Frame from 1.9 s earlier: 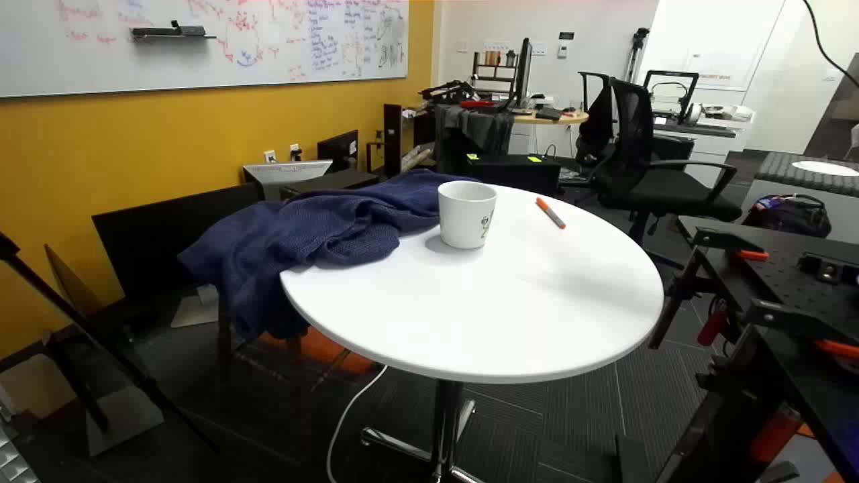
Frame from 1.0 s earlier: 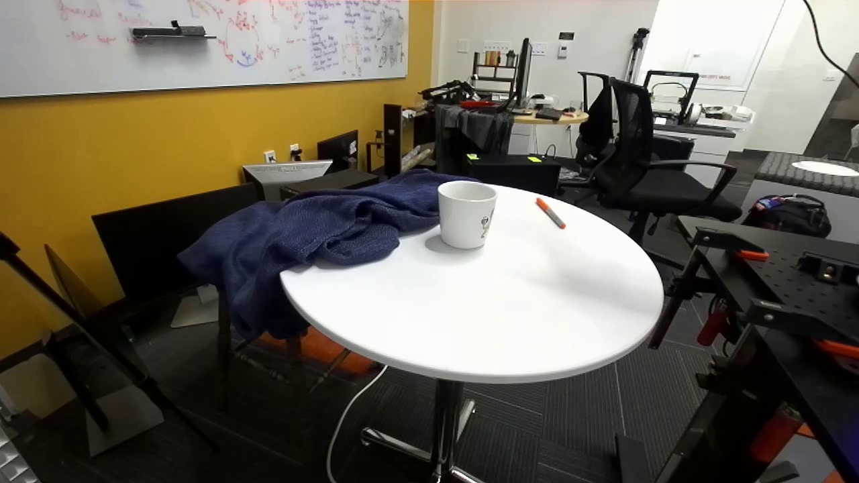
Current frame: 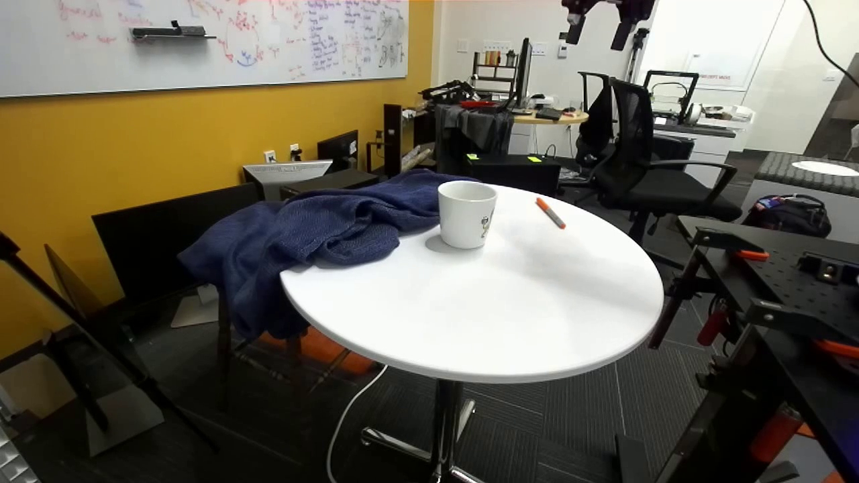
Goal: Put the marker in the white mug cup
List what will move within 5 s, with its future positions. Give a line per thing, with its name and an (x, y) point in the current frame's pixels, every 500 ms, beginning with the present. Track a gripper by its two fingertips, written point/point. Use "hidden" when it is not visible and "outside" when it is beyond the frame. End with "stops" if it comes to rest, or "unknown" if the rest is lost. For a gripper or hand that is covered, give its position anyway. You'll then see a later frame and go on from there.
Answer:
gripper: (613, 50)/(573, 44) (594, 90)/(554, 88) (586, 104)/(547, 103) (583, 111)/(544, 110) (568, 142)/(528, 142) (575, 173)/(535, 176) (569, 194)/(527, 196) (564, 206)/(522, 207) (561, 208)/(524, 209) (544, 210)/(530, 210) (541, 206)/(534, 206)

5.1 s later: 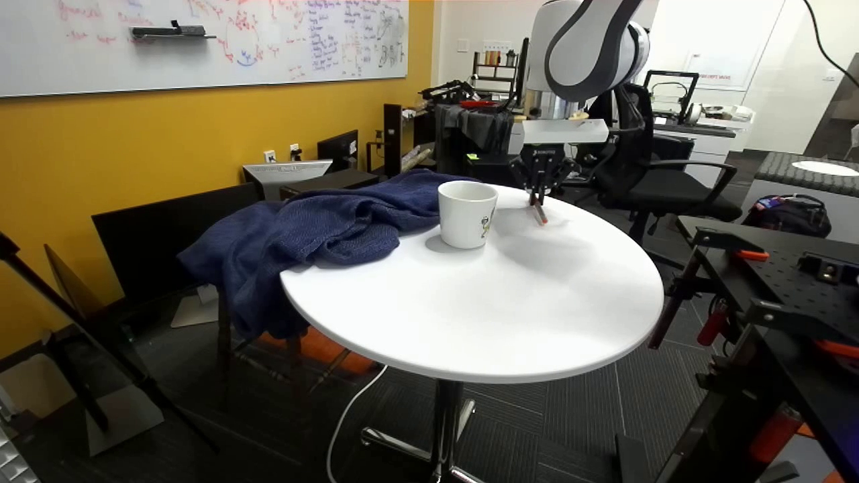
orange and grey marker: (538, 209) (538, 184) (534, 154) (531, 124) (537, 91) (535, 76) (526, 75) (509, 91) (498, 122) (487, 135) (473, 151)
gripper: (540, 205)/(534, 205) (539, 179)/(533, 179) (538, 144)/(532, 144) (529, 115)/(523, 115) (538, 75)/(530, 76) (534, 59)/(527, 61) (524, 53)/(516, 54) (504, 72)/(496, 74) (491, 97)/(483, 99) (483, 113)/(475, 115) (470, 130)/(462, 132)

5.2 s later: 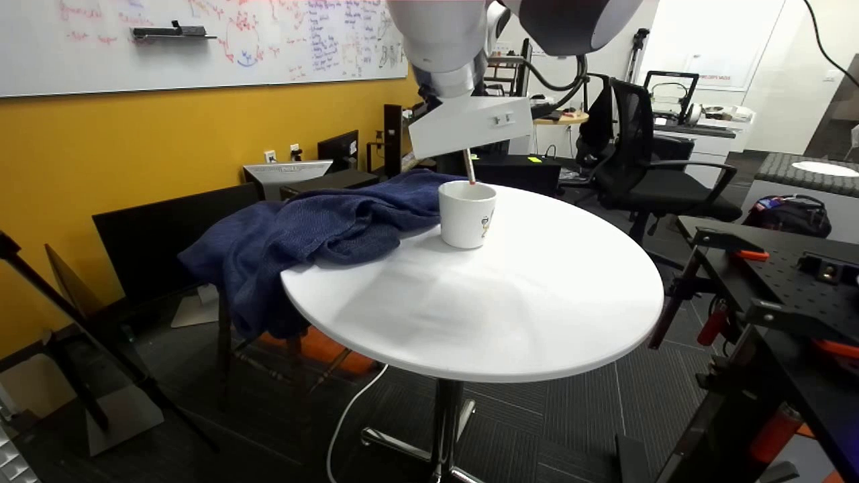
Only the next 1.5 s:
orange and grey marker: (467, 157) (460, 173) (461, 183) (463, 191)
gripper: (466, 135)/(459, 137) (459, 144)/(450, 146) (470, 139)/(431, 149) (479, 123)/(425, 134)

